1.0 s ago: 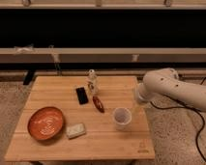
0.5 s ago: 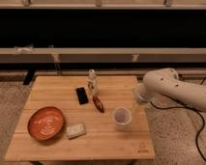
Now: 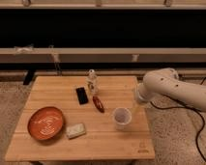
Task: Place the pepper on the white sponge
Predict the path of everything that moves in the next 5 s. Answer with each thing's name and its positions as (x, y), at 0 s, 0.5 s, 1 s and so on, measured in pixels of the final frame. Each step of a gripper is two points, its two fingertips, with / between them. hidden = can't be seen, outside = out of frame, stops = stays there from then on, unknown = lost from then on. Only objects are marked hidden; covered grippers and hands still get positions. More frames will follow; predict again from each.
dark red pepper: (98, 104) (98, 104) (98, 104) (98, 104) (98, 104) (98, 104) (98, 104) (98, 105) (98, 105) (98, 107) (93, 105)
robot's right gripper: (132, 113)/(129, 91) (132, 113)/(129, 91) (132, 113)/(129, 91) (132, 112)/(129, 90) (122, 100)/(119, 79) (110, 100)/(108, 80) (105, 107)/(106, 89) (101, 109)/(103, 93) (96, 112)/(97, 96) (96, 109)/(96, 102) (93, 105)/(93, 104)

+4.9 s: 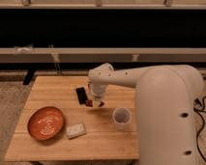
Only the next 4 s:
dark red pepper: (94, 104) (87, 111) (80, 118) (74, 124) (74, 125) (74, 127) (73, 129) (72, 129) (71, 128)
robot's right gripper: (94, 105)/(94, 104) (82, 109)/(82, 108) (77, 119)/(76, 117) (74, 125)/(74, 124) (75, 125)/(74, 124) (76, 129)/(73, 124) (78, 137)/(68, 123) (78, 138)/(66, 121) (81, 131)/(69, 114)

